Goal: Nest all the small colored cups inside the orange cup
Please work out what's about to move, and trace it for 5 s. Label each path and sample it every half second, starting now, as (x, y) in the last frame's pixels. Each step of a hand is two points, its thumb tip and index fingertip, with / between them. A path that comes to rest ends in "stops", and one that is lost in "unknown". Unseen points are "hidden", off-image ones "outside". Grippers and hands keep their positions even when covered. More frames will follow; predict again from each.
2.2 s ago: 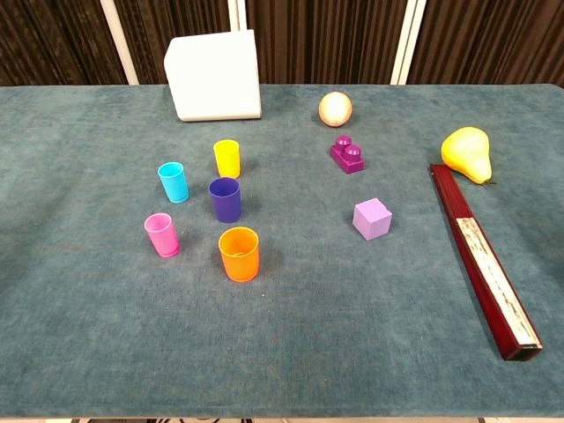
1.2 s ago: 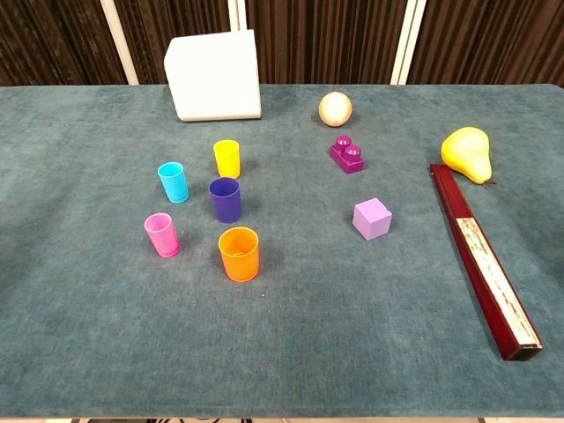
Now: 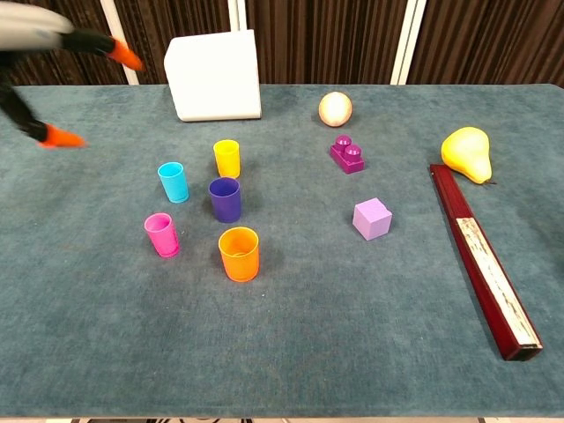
purple cup: (226, 200) (226, 200) (226, 200) (226, 200) (226, 200) (227, 200) (234, 182) (231, 161) (217, 188) (228, 219) (235, 236)
robot hand: (84, 143)/(141, 68) (177, 184)/(224, 125) (199, 201)/(238, 151) (205, 202)/(237, 164) (210, 201)/(235, 173) (215, 200)/(235, 178) (222, 181)/(242, 159) (214, 158)/(240, 134) (197, 184)/(228, 161) (210, 215)/(241, 193) (212, 233)/(255, 197)

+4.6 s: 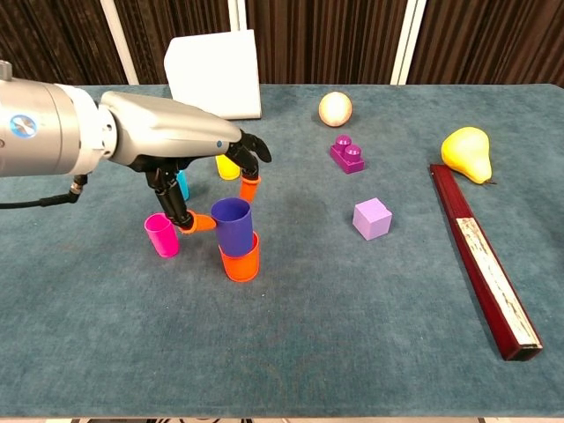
purple cup: (233, 226) (236, 240) (239, 249) stops
yellow cup: (227, 160) (227, 160) (227, 160) (227, 160) (227, 160) (227, 160) (227, 160) (225, 159) (235, 153) (255, 142) (261, 172)
robot hand: (215, 223)/(246, 201) (211, 237)/(259, 196) (207, 232)/(269, 171) (202, 178)/(265, 104) (201, 147)/(244, 91) (213, 162)/(240, 125) (224, 169)/(245, 143) (223, 164)/(239, 145) (231, 153)/(245, 139) (251, 141)/(268, 127) (252, 171)/(278, 156)

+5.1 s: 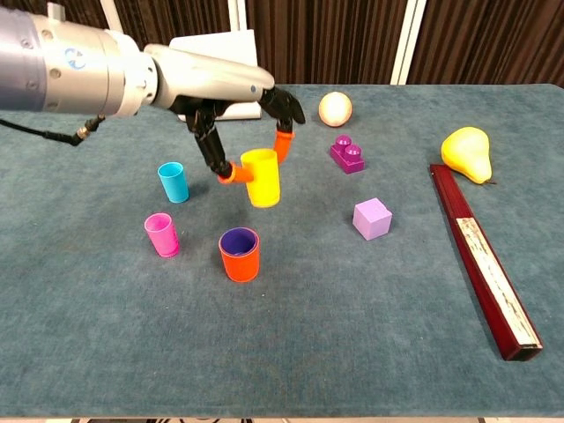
yellow cup: (262, 177) (255, 205) (234, 212) (241, 221) (240, 248) stops
light blue cup: (174, 182) (174, 182) (174, 182) (174, 182) (174, 182) (174, 182) (174, 182) (174, 182) (174, 182) (173, 181) (185, 170)
robot hand: (252, 175)/(279, 161) (245, 204)/(273, 190) (224, 213)/(253, 198) (231, 222)/(262, 206) (222, 233)/(288, 188) (188, 185)/(235, 148) (166, 166)/(199, 134) (162, 180)/(189, 156) (161, 183)/(184, 164) (165, 180)/(183, 167) (177, 169)/(194, 156)

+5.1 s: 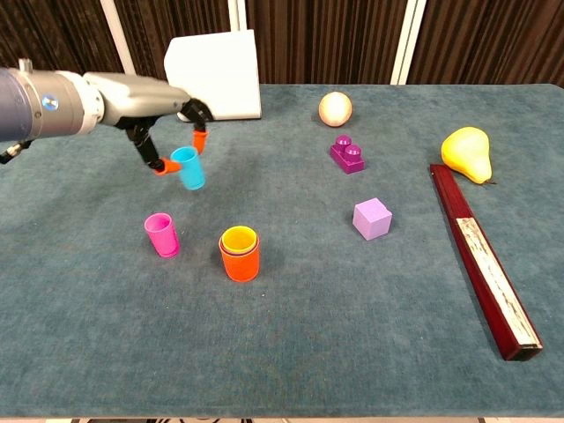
light blue cup: (189, 167) (236, 178) (249, 202) (241, 216) (239, 241) (239, 247) stops
robot hand: (180, 167)/(197, 153) (224, 175)/(249, 161) (235, 200)/(264, 186) (228, 213)/(256, 200) (227, 223)/(266, 203) (217, 217)/(267, 187) (153, 207)/(199, 180) (124, 222)/(167, 198) (143, 233)/(181, 211) (144, 231)/(172, 217) (146, 231)/(174, 218)

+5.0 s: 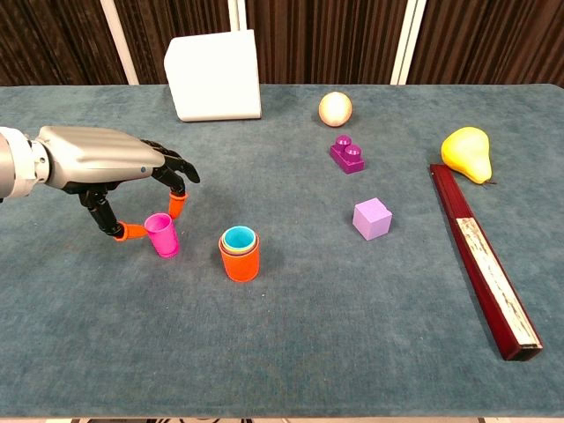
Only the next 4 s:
pink cup: (162, 234) (162, 234) (171, 226) (216, 197) (227, 206) (230, 216) (238, 234) (240, 245) (240, 245)
robot hand: (146, 231)/(174, 218) (150, 232)/(174, 220) (158, 222)/(182, 211) (200, 193)/(226, 180) (211, 202)/(238, 189) (215, 213)/(241, 200) (211, 226)/(249, 205) (196, 201)/(262, 140) outside

